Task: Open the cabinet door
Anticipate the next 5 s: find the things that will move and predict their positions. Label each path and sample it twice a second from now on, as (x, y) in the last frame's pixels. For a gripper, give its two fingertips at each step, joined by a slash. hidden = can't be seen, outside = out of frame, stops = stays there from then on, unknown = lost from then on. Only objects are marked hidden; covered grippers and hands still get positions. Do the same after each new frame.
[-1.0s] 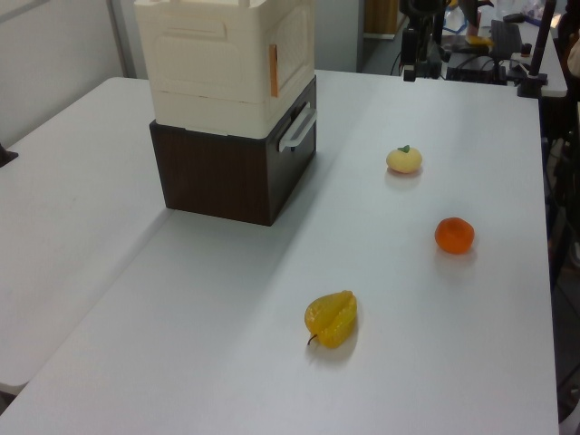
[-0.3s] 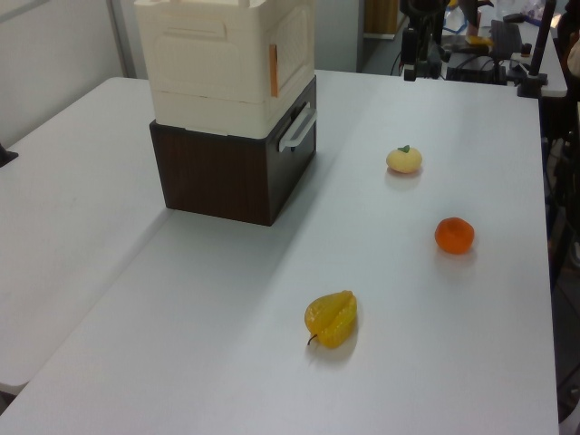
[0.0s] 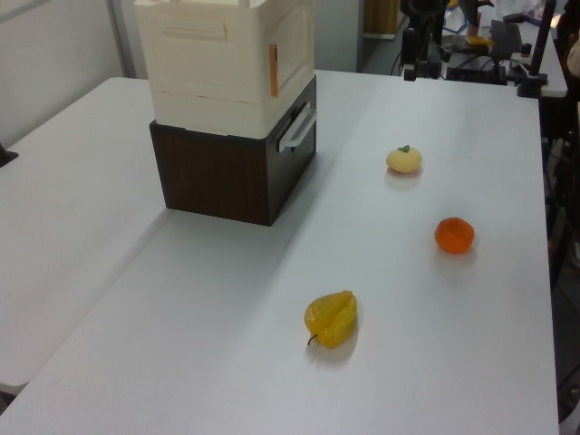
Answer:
gripper: (422, 61)/(410, 80) (422, 61)/(411, 80) (420, 61)/(409, 80) (419, 64)/(407, 83) (397, 61)/(385, 80) (344, 34)/(328, 50) (302, 43)/(286, 59) (287, 46)/(272, 63) (280, 50)/(268, 64) (276, 55)/(271, 61) (276, 59)/(274, 61)

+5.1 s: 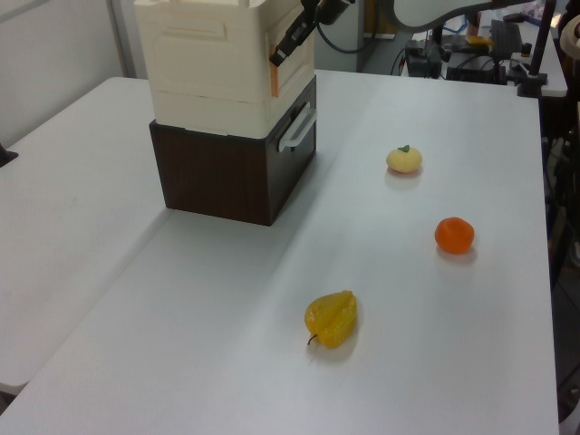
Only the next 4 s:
cream cabinet door with copper handle: (290, 51) (296, 52) (305, 53) (310, 53) (316, 52) (326, 51) (349, 46) (365, 38) (367, 32)
gripper: (277, 59)/(274, 62) (292, 60)/(290, 63) (328, 52)/(316, 66) (340, 26)/(327, 41) outside/(298, 13) (309, 23)/(293, 39) (341, 26)/(326, 44) (385, 34)/(369, 53) (403, 70)/(389, 90)

